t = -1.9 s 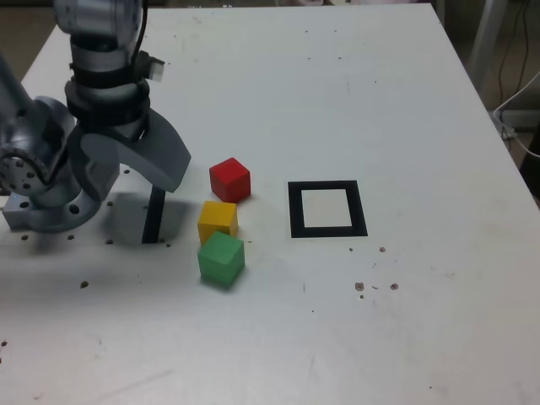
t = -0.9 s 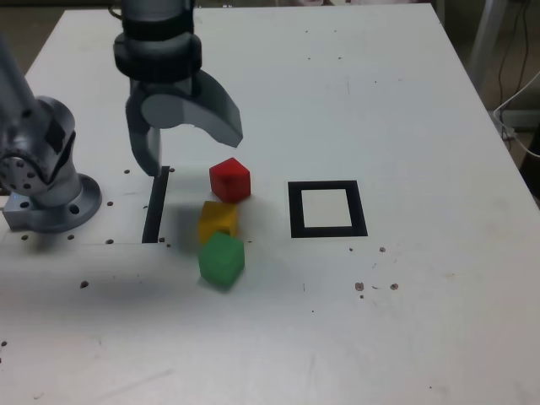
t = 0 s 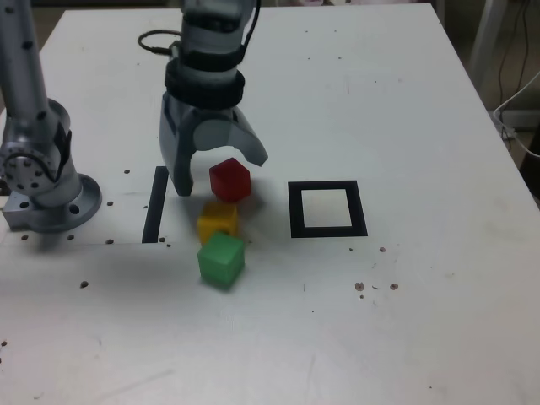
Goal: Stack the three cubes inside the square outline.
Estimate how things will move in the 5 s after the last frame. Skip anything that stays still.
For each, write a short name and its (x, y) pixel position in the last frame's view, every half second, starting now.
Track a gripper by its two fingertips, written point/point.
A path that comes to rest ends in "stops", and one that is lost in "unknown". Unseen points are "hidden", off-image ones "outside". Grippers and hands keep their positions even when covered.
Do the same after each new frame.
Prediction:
red cube: (230, 181) (232, 181) (238, 181) (260, 184) (285, 187) (310, 190) (319, 194) (327, 198) stops
gripper: (249, 182)/(183, 185) (256, 196)/(207, 195) (242, 197)/(222, 197) (241, 200)/(221, 199) (286, 195)/(266, 194) (316, 208)/(294, 205) (324, 218)/(303, 214) (355, 223)/(308, 214) (375, 221)/(306, 208) (349, 185)/(276, 177) (273, 205)/(198, 190)

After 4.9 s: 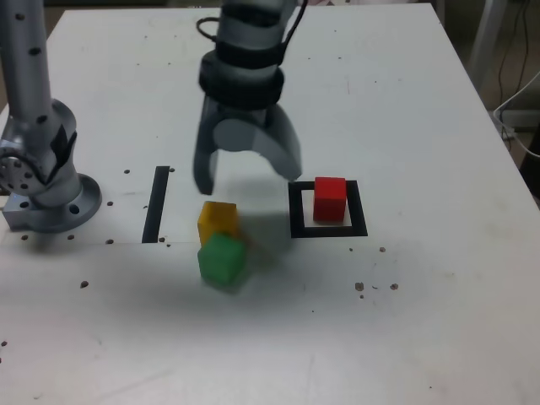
yellow cube: (218, 224) (218, 224) (218, 224) (217, 224) (215, 223) (220, 213) (263, 174) (303, 165) (328, 161) (331, 167) (335, 171)
gripper: (286, 197)/(211, 184) (238, 235)/(165, 214) (237, 248)/(168, 227) (223, 241)/(185, 229) (215, 234)/(194, 228) (225, 226)/(204, 220) (273, 177)/(252, 172) (315, 168)/(293, 163) (333, 173)/(312, 169) (336, 179)/(315, 175) (338, 184)/(318, 180)

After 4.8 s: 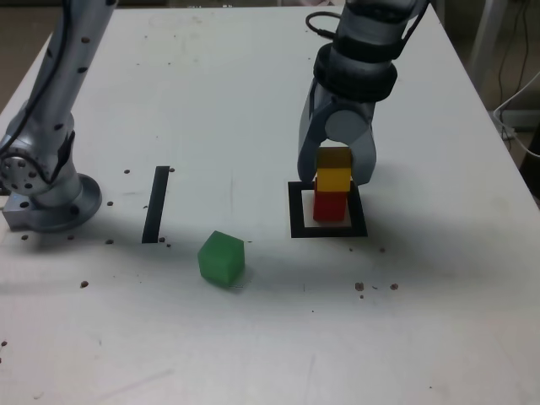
green cube: (221, 258) (221, 258) (221, 258) (221, 258) (221, 258) (221, 258) (221, 258) (221, 251) (221, 239) (221, 227) (263, 177)
gripper: (337, 181)/(317, 177) (361, 191)/(317, 182) (379, 197)/(309, 180) (368, 152)/(291, 141) (295, 197)/(215, 172) (263, 251)/(189, 219) (258, 274)/(192, 243) (231, 273)/(203, 260) (228, 270)/(208, 261) (225, 249)/(205, 239) (272, 180)/(247, 172)

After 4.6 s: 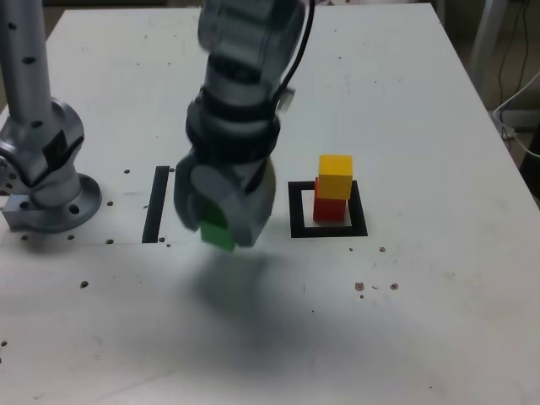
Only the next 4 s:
green cube: (221, 224) (273, 165) (321, 136) (339, 137) (338, 143) (337, 149) (336, 153) stops
gripper: (233, 235)/(211, 225) (289, 167)/(264, 161) (333, 145)/(309, 142) (350, 150)/(327, 148) (343, 157)/(320, 154) (389, 168)/(319, 155) (388, 156)/(310, 143) (303, 121)/(223, 106) (240, 166)/(167, 149)

